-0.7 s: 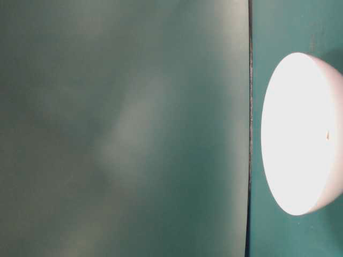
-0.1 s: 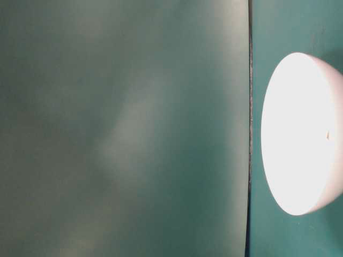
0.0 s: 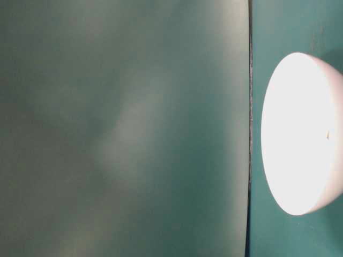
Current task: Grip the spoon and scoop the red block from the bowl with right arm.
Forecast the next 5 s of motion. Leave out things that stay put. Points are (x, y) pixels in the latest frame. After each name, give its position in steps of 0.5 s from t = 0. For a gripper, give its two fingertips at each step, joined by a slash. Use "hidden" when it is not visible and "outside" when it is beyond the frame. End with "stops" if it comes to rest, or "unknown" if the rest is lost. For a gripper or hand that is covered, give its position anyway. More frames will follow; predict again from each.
red plastic spoon: hidden hidden hidden hidden hidden hidden (328, 31) (313, 44) (290, 63) (280, 77) (297, 86)
small red block: (333, 136) (333, 136) (333, 136) (333, 136) (333, 136) (333, 136) (333, 136) (333, 136) (333, 136) (333, 136) (333, 143)
black robot gripper: outside outside outside outside outside outside outside outside outside (235, 41)/(237, 38) (255, 53)/(257, 50)

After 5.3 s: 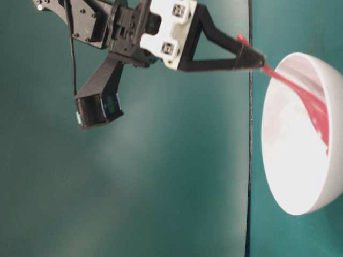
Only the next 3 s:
red plastic spoon: (301, 97) (306, 111) (300, 126) (293, 132) (247, 111) (199, 103) (152, 95)
small red block: (333, 152) hidden (322, 187) (315, 180) (257, 157) (205, 147) (154, 138)
black robot gripper: (263, 64)/(265, 62) (267, 81)/(269, 77) (262, 93)/(265, 90) (259, 100)/(262, 97) (218, 70)/(223, 67) (170, 58)/(178, 55) (122, 46)/(132, 42)

